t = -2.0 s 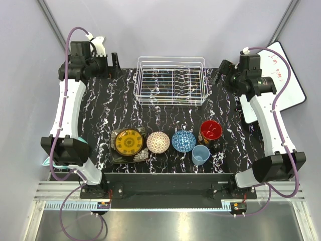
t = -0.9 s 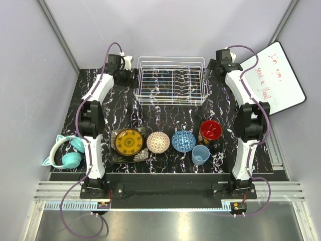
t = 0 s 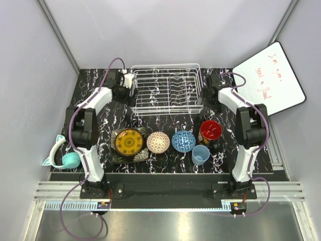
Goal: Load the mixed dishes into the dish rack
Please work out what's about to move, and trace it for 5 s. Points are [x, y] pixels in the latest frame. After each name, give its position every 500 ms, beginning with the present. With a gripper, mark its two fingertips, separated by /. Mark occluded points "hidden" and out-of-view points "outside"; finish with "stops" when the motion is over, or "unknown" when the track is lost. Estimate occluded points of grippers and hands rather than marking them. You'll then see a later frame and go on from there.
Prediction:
white wire dish rack: [167, 90] [166, 94] [167, 97] stops
beige patterned bowl: [158, 143] [158, 143] [158, 143] [158, 143] [158, 143] [158, 143] [158, 143] [158, 143] [159, 138] [164, 89] [193, 74]
robot's left gripper: [122, 100]/[135, 105] [120, 105]/[133, 110] [120, 103]/[134, 108] [119, 107]/[132, 113] [114, 92]/[129, 97] [108, 96]/[124, 101] [108, 96]/[124, 101] [107, 97]/[123, 102] stops
robot's right gripper: [201, 108]/[215, 112] [200, 111]/[214, 116] [199, 116]/[214, 121] [197, 102]/[213, 106] [172, 104]/[186, 101] [157, 134]/[168, 126] [162, 140]/[170, 134] [163, 140]/[166, 137] [166, 140]/[166, 140] [178, 78]/[178, 78] [207, 77]/[207, 77]

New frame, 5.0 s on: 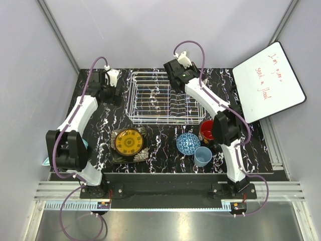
beige patterned bowl: [193, 73] [195, 80] [193, 86] [192, 94] hidden [192, 94] stops
blue patterned bowl: [188, 144] [188, 144] [188, 144] [188, 144] [188, 144] [188, 144] [187, 143] [186, 143] [177, 143] stops
robot's right gripper: [206, 76]/[206, 76] [203, 79]/[203, 79] [200, 85]/[201, 85] [193, 91]/[202, 87] [185, 106]/[200, 101] [180, 134]/[192, 129] [176, 147]/[186, 141] [174, 153]/[182, 148] [160, 148]/[167, 142] [165, 145]/[177, 136] [177, 150]/[188, 143]

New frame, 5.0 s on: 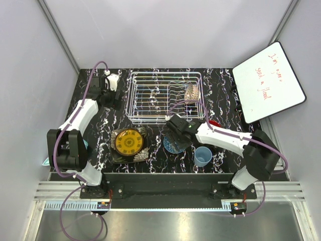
blue patterned bowl: [175, 143] [177, 142] [175, 142] [169, 145] [166, 144] [170, 140] [180, 99] [190, 109] [192, 111] stops
robot's left gripper: [105, 101]/[121, 105] [105, 101]/[120, 106] [105, 103]/[120, 108] [105, 103]/[120, 108] [105, 103]/[120, 108] [105, 103]/[120, 108] [104, 103]/[119, 108] [104, 103]/[119, 108] [104, 103]/[119, 108] [103, 103]/[119, 107] [106, 108]/[121, 112]
robot's right gripper: [177, 150]/[188, 143] [177, 145]/[187, 141] [177, 144]/[187, 140] [176, 142]/[186, 138] [175, 146]/[180, 144] [180, 140]/[180, 140] [196, 93]/[196, 93] [201, 101]/[201, 101] [204, 105]/[204, 105] [199, 112]/[205, 108] [189, 105]/[200, 101]

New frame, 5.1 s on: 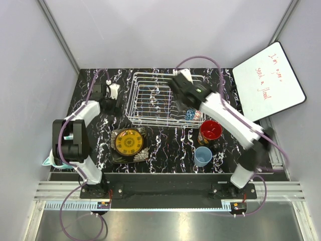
round yellow plate: [129, 142] [129, 142] [129, 142] [137, 142] [148, 142] [148, 142] [151, 142] stops
dark square floral plate: [129, 146] [129, 146] [129, 146] [137, 145] [148, 146] stops
robot's left gripper: [107, 111]/[121, 115] [101, 120]/[115, 129] [98, 132]/[109, 144] [102, 133]/[111, 146] [118, 130]/[126, 143] [114, 127]/[123, 141] [120, 128]/[127, 142] [123, 128]/[130, 142] [127, 127]/[134, 141] stops
robot's right gripper: [184, 106]/[196, 103] [158, 126]/[166, 122] [152, 132]/[159, 127] [158, 139]/[165, 135] [163, 144]/[169, 139] [155, 140]/[160, 136] [154, 140]/[159, 137] [158, 142]/[165, 137] [162, 140]/[169, 136] [164, 137]/[171, 133] [162, 139]/[169, 135]

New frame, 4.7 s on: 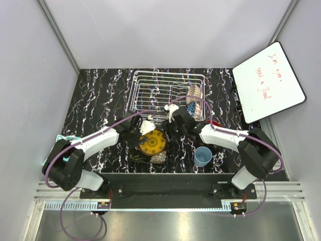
round yellow plate: [152, 142] [152, 142] [152, 143] [151, 146] [151, 149] [151, 150] [152, 133] [161, 111] [172, 100] [180, 101] [180, 101]
robot's left gripper: [128, 128]/[135, 142] [129, 128]/[135, 142] [129, 128]/[136, 142] [129, 128]/[136, 142] [131, 128]/[138, 142] [127, 121]/[134, 135] [102, 95]/[116, 104] [108, 106]/[121, 114] stops
robot's right gripper: [163, 136]/[171, 132] [161, 139]/[168, 135] [160, 139]/[167, 134] [158, 139]/[164, 135] [161, 144]/[163, 142] [161, 141]/[161, 141] [162, 121]/[162, 121] [173, 94]/[173, 94] [180, 94]/[180, 94] [188, 95]/[188, 95] [188, 97]/[188, 97]

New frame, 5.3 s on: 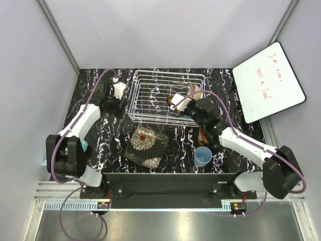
round yellow plate: [179, 103] [177, 110] [174, 114] [174, 114] [174, 114] [176, 114] [177, 113] [178, 111] stops
robot's left gripper: [109, 107]/[122, 114] [109, 108]/[123, 114] [109, 107]/[123, 114] [103, 106]/[115, 116] [107, 127]/[113, 140] [115, 127]/[119, 141] [115, 127]/[119, 141] [115, 134]/[119, 149] [116, 139]/[119, 153] [122, 138]/[124, 153] [126, 140]/[127, 155]
robot's right gripper: [187, 98]/[187, 98] [186, 112]/[186, 112] [186, 120]/[187, 118] [178, 125]/[189, 115] [169, 147]/[180, 141] [160, 146]/[170, 142] [156, 146]/[166, 142] [154, 144]/[164, 140] [164, 148]/[175, 143] [159, 150]/[169, 146] [160, 148]/[163, 147]

